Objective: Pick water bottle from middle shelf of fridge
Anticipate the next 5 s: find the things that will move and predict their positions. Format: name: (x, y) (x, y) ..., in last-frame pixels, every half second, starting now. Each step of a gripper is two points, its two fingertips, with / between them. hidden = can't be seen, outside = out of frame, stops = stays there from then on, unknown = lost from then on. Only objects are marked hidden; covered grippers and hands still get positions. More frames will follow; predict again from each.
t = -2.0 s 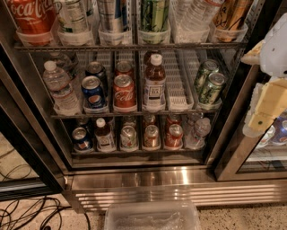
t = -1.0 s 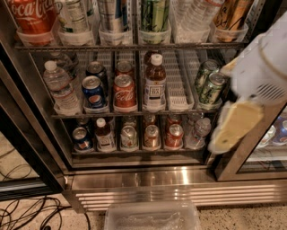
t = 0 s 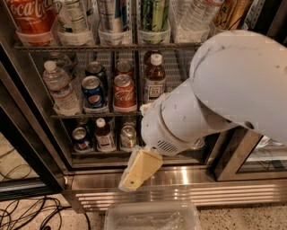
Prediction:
robot gripper: (123, 189)/(142, 109) (116, 190)/(138, 111) (89, 199)/(118, 125) (70, 191)/(109, 125) (52, 179)/(100, 119) (41, 165)/(96, 113) (34, 153)/(96, 110) (35, 134)/(99, 98) (35, 133)/(99, 98) (35, 128)/(94, 97) (39, 117)/(83, 95)

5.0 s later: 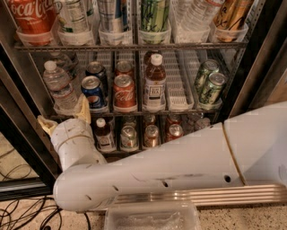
robot gripper: (39, 117)/(83, 95) (35, 115)/(80, 95) (33, 114)/(77, 96) (31, 112)/(75, 96) (30, 110)/(75, 94) (30, 108)/(76, 92) (30, 107)/(77, 92) (35, 105)/(76, 92) (47, 99)/(77, 91) (48, 97)/(79, 89) (44, 94)/(77, 85)

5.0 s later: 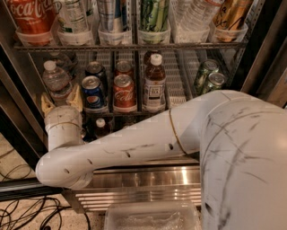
clear water bottle: (61, 89) (61, 89) (59, 89) (58, 87) (57, 85) (57, 84) (60, 85) (72, 91) (75, 90) (79, 88) (87, 81)
clear water bottle: (65, 73) (65, 73) (65, 73) (65, 74) (64, 74) (63, 77) (59, 85) (56, 92) stops
clear water bottle: (69, 60) (69, 60) (69, 60) (69, 60) (69, 60) (68, 62) (65, 67) (61, 77) stops
robot gripper: (44, 94)/(77, 85) (46, 92)/(76, 84) (48, 92)/(73, 84) (47, 90)/(72, 81) (45, 87)/(70, 78) (45, 86)/(71, 77) (48, 89)/(74, 79) (59, 97)/(86, 87) (61, 96)/(89, 87) (64, 94)/(93, 85) (72, 88)/(100, 79)

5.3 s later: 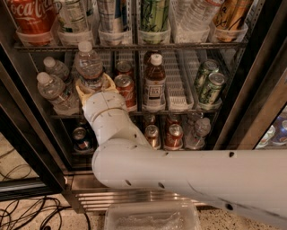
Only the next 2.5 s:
clear water bottle: (93, 76) (98, 84) (105, 95) (107, 93) stops
robot gripper: (78, 84)/(105, 75) (83, 90)/(111, 83) (88, 102)/(118, 97) (90, 98)/(122, 95) (90, 96)/(123, 95) (88, 95)/(121, 97)

